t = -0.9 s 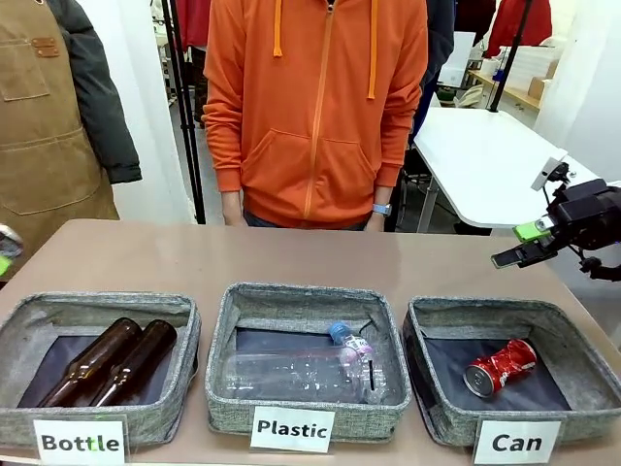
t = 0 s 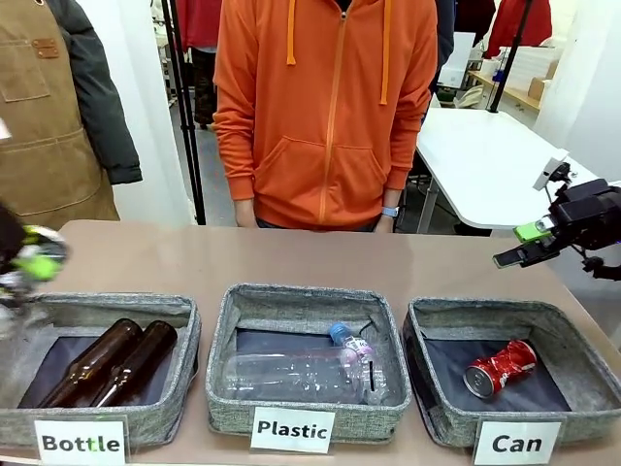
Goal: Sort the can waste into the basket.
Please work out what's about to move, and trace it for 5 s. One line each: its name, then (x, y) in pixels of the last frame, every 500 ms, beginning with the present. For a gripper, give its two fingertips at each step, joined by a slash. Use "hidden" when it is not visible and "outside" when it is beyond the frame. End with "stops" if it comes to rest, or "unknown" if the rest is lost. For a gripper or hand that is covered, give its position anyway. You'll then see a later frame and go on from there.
crushed black Pepsi can: (23, 277) (179, 299) (335, 321) (491, 343) (514, 342) (532, 347) (543, 361) (550, 369) stops
robot's left gripper: (40, 274)/(34, 278) (317, 294)/(306, 291) (510, 345)/(498, 335) (522, 350)/(513, 340) (554, 342)/(546, 331) (565, 347)/(545, 318) (566, 329)/(527, 278) (437, 243)/(386, 213) (253, 200)/(204, 209) (74, 194)/(66, 235) (38, 238)/(53, 273)
robot's right gripper: (498, 259)/(519, 230) outside outside outside outside outside outside outside (610, 284)/outside (548, 272)/(554, 231) (548, 262)/(553, 215)

